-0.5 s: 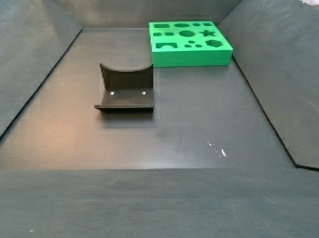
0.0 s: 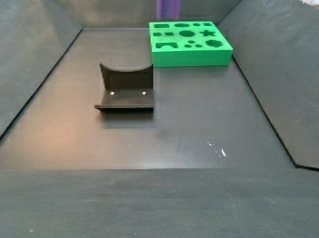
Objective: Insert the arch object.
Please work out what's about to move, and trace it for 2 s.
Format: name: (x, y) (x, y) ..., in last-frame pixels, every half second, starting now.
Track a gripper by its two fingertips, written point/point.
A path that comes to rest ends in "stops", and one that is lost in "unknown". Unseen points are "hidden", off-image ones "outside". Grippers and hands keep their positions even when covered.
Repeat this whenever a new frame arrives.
purple arch peg: (169, 7) (169, 14) (170, 21) (165, 22) (167, 23)
robot gripper: outside outside (158, 6)/(185, 5) (152, 7)/(179, 7) (154, 16)/(181, 16)

